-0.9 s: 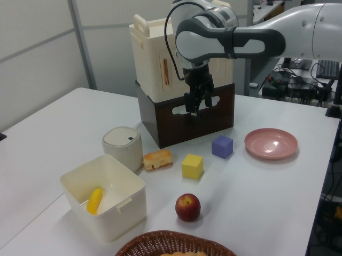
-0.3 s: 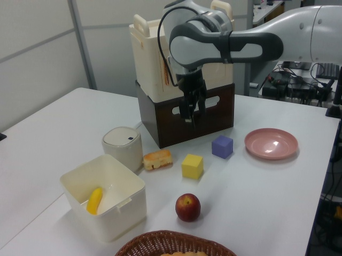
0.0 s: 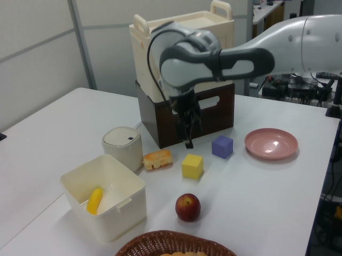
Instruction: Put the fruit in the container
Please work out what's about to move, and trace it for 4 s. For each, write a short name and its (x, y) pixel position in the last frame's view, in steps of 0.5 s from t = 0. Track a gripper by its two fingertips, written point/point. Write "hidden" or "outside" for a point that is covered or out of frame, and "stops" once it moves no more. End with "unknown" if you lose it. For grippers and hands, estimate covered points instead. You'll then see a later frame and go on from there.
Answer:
red apple: (188, 207) (188, 207) (188, 207) (188, 207) (187, 203) (178, 187) (136, 171) (118, 171) (113, 184)
gripper: (198, 133)/(190, 149) (202, 164)/(197, 182) (203, 188)/(198, 207) (195, 194)/(189, 214) (194, 197)/(188, 214) (185, 176)/(177, 192) (150, 155)/(134, 167) (124, 171)/(104, 181) (148, 150)/(129, 164)

